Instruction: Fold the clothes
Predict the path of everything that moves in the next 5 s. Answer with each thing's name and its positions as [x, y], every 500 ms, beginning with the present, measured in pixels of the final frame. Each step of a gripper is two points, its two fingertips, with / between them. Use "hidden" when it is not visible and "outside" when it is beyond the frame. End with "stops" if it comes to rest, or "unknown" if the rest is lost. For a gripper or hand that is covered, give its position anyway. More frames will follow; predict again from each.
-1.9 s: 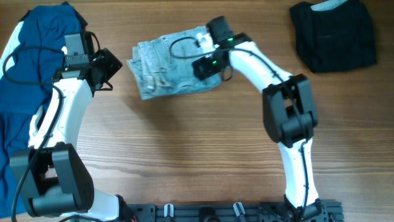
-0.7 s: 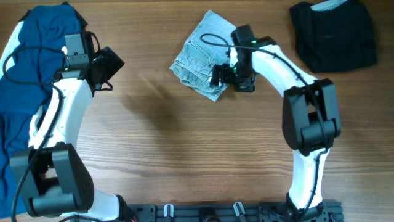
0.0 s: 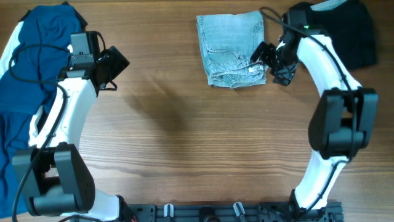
folded light blue denim shorts: [232, 49] [232, 49] [229, 46] [214, 40] [245, 30] [288, 18] [331, 6] [340, 28] [340, 39] stops
robot's right gripper: [250, 62]/[272, 80] [225, 59]/[241, 82] [227, 65]/[241, 83] [229, 61]/[231, 62] [258, 26]/[260, 28] outside outside [349, 41]/[354, 57] [368, 10]/outside [286, 13]/[318, 6] [267, 27]/[299, 14]

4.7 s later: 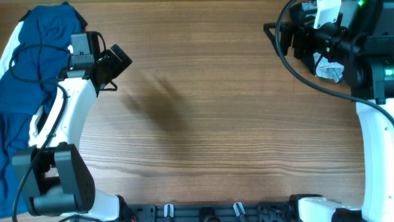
robot's left gripper: [105, 77]/[126, 57] [105, 77]/[126, 57] [105, 77]/[126, 58] [105, 77]/[126, 58] [105, 77]/[126, 58] [105, 77]/[126, 58] [103, 77]/[125, 58] [87, 89]/[117, 78] [92, 115]/[121, 108] [91, 120]/[121, 113] [92, 121]/[123, 115]
robot's right gripper: [265, 27]/[298, 15] [268, 25]/[301, 8] [264, 96]/[297, 79] [260, 119]/[292, 104] [260, 125]/[291, 110] stops

